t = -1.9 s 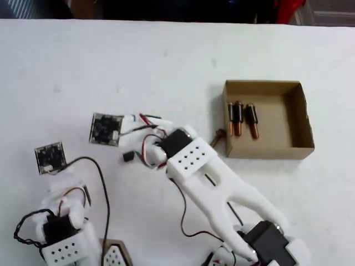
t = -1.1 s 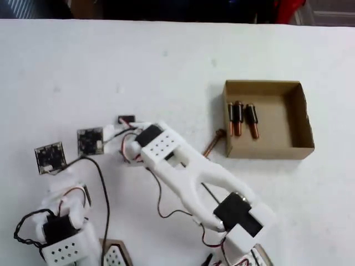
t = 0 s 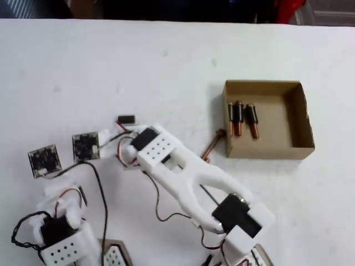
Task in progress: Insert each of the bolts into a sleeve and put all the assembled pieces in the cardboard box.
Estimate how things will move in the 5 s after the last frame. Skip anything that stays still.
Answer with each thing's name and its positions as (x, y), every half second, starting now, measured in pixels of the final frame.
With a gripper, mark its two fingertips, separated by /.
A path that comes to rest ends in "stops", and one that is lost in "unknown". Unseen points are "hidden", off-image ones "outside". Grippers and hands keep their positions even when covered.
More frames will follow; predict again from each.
right gripper: (133, 164)/(131, 147) (133, 163)/(131, 148) (133, 162)/(131, 150) (139, 154)/(138, 146) (150, 149)/(151, 141) (155, 155)/(158, 148) (161, 166)/(165, 158) (166, 170)/(169, 162) stops

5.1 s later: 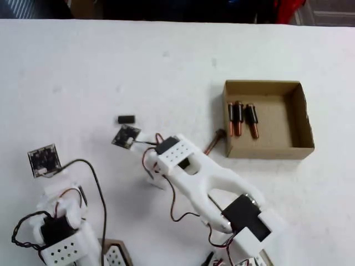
black sleeve: hidden hidden hidden hidden hidden (241, 161) (240, 163) (234, 150) (250, 139) (262, 142) (268, 143)
left gripper: (64, 188)/(71, 187) (64, 188)/(71, 187) (64, 188)/(71, 187) (64, 188)/(71, 187) (64, 188)/(71, 186) (62, 184)/(69, 183) (57, 173)/(63, 175) (60, 160)/(65, 162) (64, 156)/(69, 158) (91, 152)/(97, 156) (137, 138)/(144, 144)
right gripper: (165, 169)/(169, 161) (161, 166)/(165, 158) (163, 160)/(167, 152) (189, 159)/(198, 151) (216, 158)/(228, 151) (231, 158)/(246, 151) (230, 159)/(245, 153) (225, 147)/(239, 141) (243, 137)/(258, 135) (254, 140)/(269, 139) (260, 140)/(274, 141)

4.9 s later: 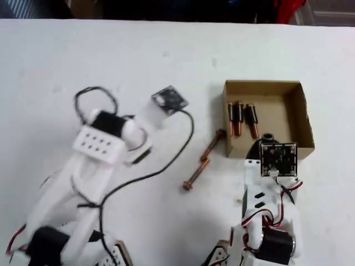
black sleeve: (268, 143) (267, 142) (267, 142) (269, 142) (273, 143) (273, 143) (273, 143) (273, 143) (263, 142) (246, 140) (222, 142)
copper bolt: (214, 145) (214, 145) (214, 145) (214, 145) (214, 145) (214, 145) (211, 142) hidden hidden hidden (145, 131)
left gripper: (132, 139)/(138, 144) (157, 136)/(166, 143) (182, 133)/(194, 142) (197, 133)/(209, 144) (204, 137)/(216, 147) (208, 138)/(221, 150) (211, 137)/(218, 144) (200, 131)/(206, 137) (183, 125)/(189, 130) (161, 120)/(167, 125) (149, 123)/(156, 129)
right gripper: (260, 140)/(275, 141) (260, 140)/(274, 140) (259, 139)/(274, 139) (262, 140)/(276, 140) (265, 140)/(280, 141) (265, 140)/(280, 141) (265, 140)/(280, 141) (265, 140)/(280, 141) (255, 139)/(269, 139) (238, 138)/(252, 136) (214, 142)/(228, 137)

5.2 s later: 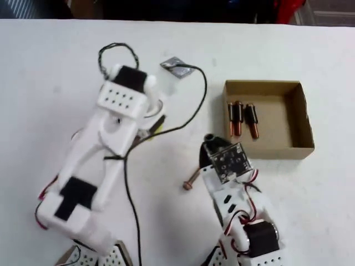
black sleeve: (212, 144) (187, 154) (177, 148) (169, 142) (168, 145) (168, 148) (167, 150) (167, 150) (167, 149) (166, 146) (166, 146)
copper bolt: (145, 131) (117, 151) (109, 157) (113, 144) (129, 127) (145, 110) (156, 97) (148, 103) (141, 107) (143, 108) (150, 112)
left gripper: (145, 125)/(152, 131) (119, 142)/(127, 149) (112, 146)/(119, 152) (115, 135)/(123, 140) (131, 119)/(138, 124) (147, 103)/(154, 107) (157, 91)/(165, 95) (147, 98)/(156, 102) (138, 104)/(149, 107) (139, 104)/(151, 106) (147, 109)/(159, 110)
right gripper: (204, 144)/(217, 137) (180, 155)/(191, 146) (170, 149)/(181, 140) (161, 143)/(173, 134) (160, 146)/(172, 137) (159, 148)/(172, 140) (159, 150)/(171, 142) (159, 150)/(171, 142) (158, 149)/(171, 142) (158, 146)/(170, 138) (158, 147)/(170, 137)

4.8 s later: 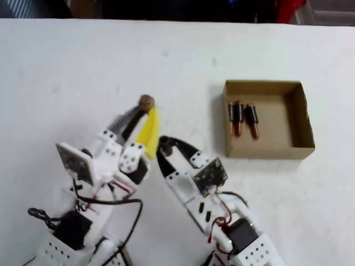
copper bolt: (145, 109) (158, 116) (159, 117) (154, 112) (156, 115) (153, 119) (151, 121) (151, 120) stops
left gripper: (142, 106)/(154, 108) (155, 113)/(166, 115) (156, 114)/(167, 116) (148, 108)/(160, 109) (150, 111)/(163, 112) (145, 114)/(158, 115) (142, 115)/(155, 116) (142, 114)/(155, 115) stops

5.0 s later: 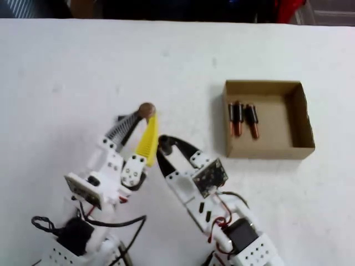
copper bolt: (149, 119) (140, 116) (145, 105) (154, 105) (155, 105) (145, 105) (120, 104) (88, 110) (90, 112) (115, 109) (138, 113)
left gripper: (142, 111)/(154, 115) (135, 112)/(146, 116) (142, 101)/(153, 104) (150, 100)/(161, 103) (150, 101)/(161, 102) (139, 101)/(151, 103) (113, 99)/(126, 102) (80, 107)/(94, 108) (82, 109)/(96, 109) (109, 104)/(122, 107) (132, 110)/(144, 111)

